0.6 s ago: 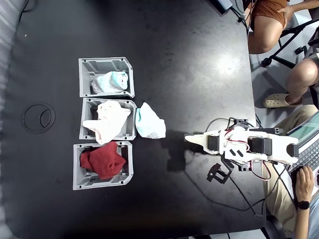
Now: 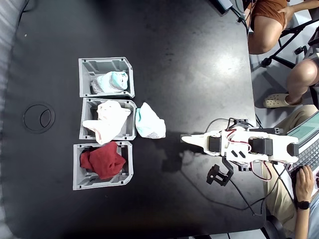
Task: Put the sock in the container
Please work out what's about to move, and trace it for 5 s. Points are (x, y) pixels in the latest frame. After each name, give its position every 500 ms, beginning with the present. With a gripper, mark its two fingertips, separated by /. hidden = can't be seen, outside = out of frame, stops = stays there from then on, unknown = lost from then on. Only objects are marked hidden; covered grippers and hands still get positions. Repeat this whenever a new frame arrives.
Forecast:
white and teal sock: (150, 123) (150, 123) (150, 123) (150, 123) (150, 123) (150, 123) (149, 122) (148, 120) (147, 103) (145, 83) (144, 62)
gripper: (180, 140)/(180, 140) (180, 139)/(180, 139) (186, 128)/(186, 128) (164, 123)/(165, 123) (145, 122)/(146, 122) (139, 121)/(144, 120) (143, 123)/(156, 118) (141, 123)/(154, 118) (141, 123)/(142, 123) (144, 97)/(145, 97) (131, 52)/(132, 53)

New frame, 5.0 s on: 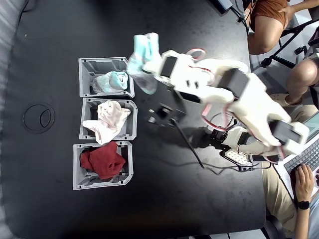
white and teal sock: (144, 62) (121, 69) (104, 74) (107, 73) (106, 71) stops
gripper: (131, 52)/(132, 53) (93, 57)/(94, 58) (92, 67)/(93, 67) (98, 71)/(99, 71) (99, 71)/(109, 74) (108, 63)/(120, 68) (199, 57)/(199, 57) outside outside (247, 147)/(247, 147) (185, 131)/(185, 131)

